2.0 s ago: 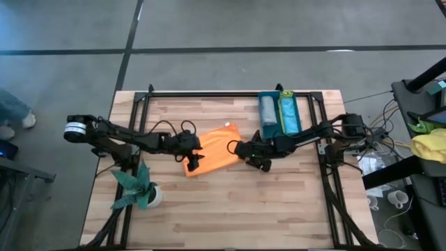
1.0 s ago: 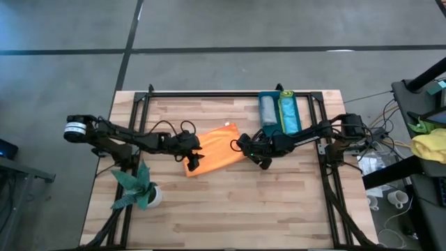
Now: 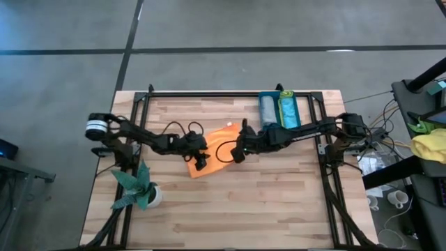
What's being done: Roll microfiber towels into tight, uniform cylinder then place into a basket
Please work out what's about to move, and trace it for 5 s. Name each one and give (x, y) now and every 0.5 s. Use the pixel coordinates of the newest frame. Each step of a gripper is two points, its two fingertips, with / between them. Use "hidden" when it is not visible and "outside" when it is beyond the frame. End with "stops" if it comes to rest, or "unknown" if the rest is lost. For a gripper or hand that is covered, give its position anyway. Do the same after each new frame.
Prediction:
robot's left gripper: (207, 148)/(210, 155) (210, 147)/(213, 154) (210, 147)/(213, 154) (203, 149)/(206, 155) (201, 150)/(203, 156) (200, 156)/(202, 163) (199, 156)/(201, 163) (199, 155)/(201, 162) (200, 153)/(202, 160) (205, 146)/(207, 153) (206, 146)/(208, 153)
robot's right gripper: (242, 146)/(242, 146) (237, 157)/(237, 157) (237, 156)/(237, 156) (249, 156)/(249, 156) (232, 158)/(236, 153) (227, 142)/(229, 139) (227, 131)/(232, 126) (224, 135)/(229, 131) (230, 128)/(230, 128) (224, 126)/(224, 126) (214, 131)/(219, 129)

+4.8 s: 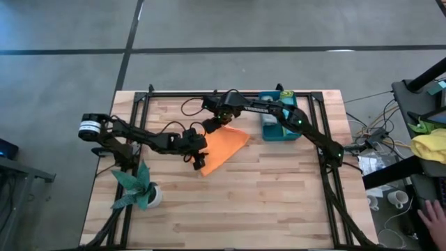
orange microfiber towel: (220, 147) (220, 147) (220, 147) (220, 147) (219, 147) (218, 146) (215, 147) (212, 147) (211, 149) (211, 152) (211, 153)
robot's left gripper: (206, 146)/(208, 153) (206, 146)/(208, 153) (205, 145)/(207, 152) (204, 146)/(206, 153) (203, 145)/(205, 152) (203, 144)/(205, 151) (195, 153)/(196, 160) (197, 143)/(199, 151) (204, 142)/(208, 153) (202, 164)/(203, 175) (199, 163)/(200, 176)
robot's right gripper: (217, 126)/(220, 124) (211, 130)/(216, 125) (233, 129)/(234, 120) (235, 133)/(235, 123) (235, 139)/(237, 127) (241, 142)/(247, 130) (231, 142)/(236, 129) (233, 145)/(238, 132) (233, 141)/(239, 129) (231, 143)/(236, 130) (228, 143)/(231, 136)

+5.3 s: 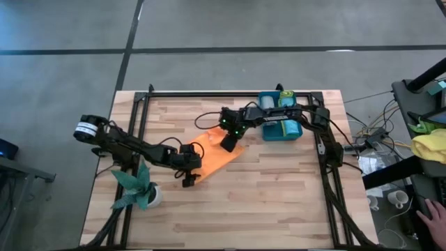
robot's left gripper: (200, 162)/(200, 174) (201, 160)/(202, 172) (202, 160)/(202, 172) (202, 158)/(203, 170) (200, 158)/(201, 170) (200, 157)/(201, 169) (203, 156)/(205, 168) (204, 143)/(209, 154) (198, 133)/(205, 142) (199, 135)/(204, 139) (200, 135)/(205, 135)
robot's right gripper: (228, 141)/(229, 140) (224, 138)/(224, 138) (215, 143)/(216, 143) (207, 150)/(212, 146) (225, 139)/(228, 132) (219, 142)/(219, 134) (241, 136)/(242, 128) (229, 134)/(229, 127) (226, 149)/(225, 141) (224, 153)/(223, 145) (223, 153)/(222, 145)

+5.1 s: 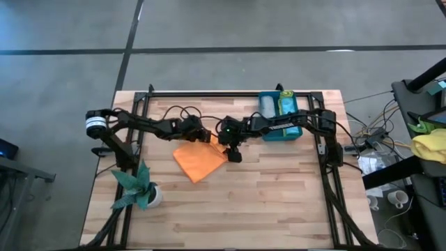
robot's left gripper: (201, 134)/(206, 135) (207, 135)/(207, 135) (208, 126)/(208, 126) (211, 122)/(213, 123) (201, 126)/(206, 129) (203, 128)/(208, 129) (203, 128)/(208, 130) (205, 130)/(210, 132) (208, 130)/(209, 130) (210, 125)/(210, 125) (210, 128)/(210, 128)
robot's right gripper: (223, 153)/(222, 145) (222, 152)/(222, 145) (225, 158)/(223, 151) (225, 159)/(223, 151) (218, 152)/(216, 144) (215, 148)/(215, 140) (215, 147)/(215, 140) (215, 147)/(216, 139) (217, 140)/(218, 132) (221, 129)/(223, 122) (216, 133)/(217, 126)

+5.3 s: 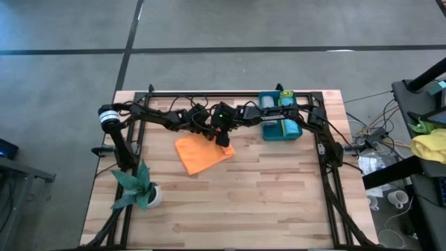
orange microfiber towel: (203, 149) (203, 149) (203, 149) (202, 149) (201, 150) (196, 152) (186, 155) (189, 155) (203, 157) (210, 157) (218, 156)
robot's left gripper: (209, 128)/(211, 130) (204, 122)/(208, 127) (202, 131)/(205, 136) (206, 134)/(209, 139) (203, 134)/(205, 140) (211, 132)/(212, 138) (195, 133)/(197, 139) (186, 127)/(189, 133) (195, 142)/(197, 148) (220, 146)/(221, 153) (222, 149)/(223, 155)
robot's right gripper: (214, 134)/(215, 127) (213, 132)/(214, 125) (218, 120)/(219, 120) (217, 124)/(217, 124) (211, 131)/(211, 131) (219, 137)/(219, 137) (216, 153)/(216, 153) (204, 153)/(204, 153) (234, 160)/(234, 160) (241, 142)/(241, 142) (231, 140)/(231, 140)

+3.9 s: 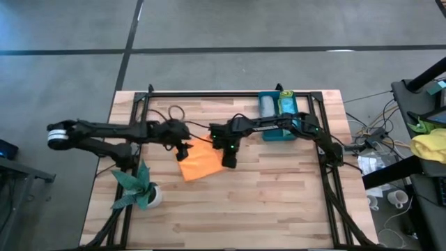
orange microfiber towel: (201, 157) (209, 157) (216, 156) (222, 157) stops
robot's left gripper: (191, 139)/(193, 145) (218, 145)/(220, 151) stops
robot's right gripper: (230, 160)/(230, 160) (240, 150)/(240, 150) (233, 140)/(233, 140) (227, 139)/(227, 139) (228, 146)/(229, 142) (224, 142)/(228, 137) (225, 139)/(225, 139) (222, 142)/(222, 142) (221, 142)/(224, 137) (242, 145)/(243, 138) (234, 151)/(234, 143)

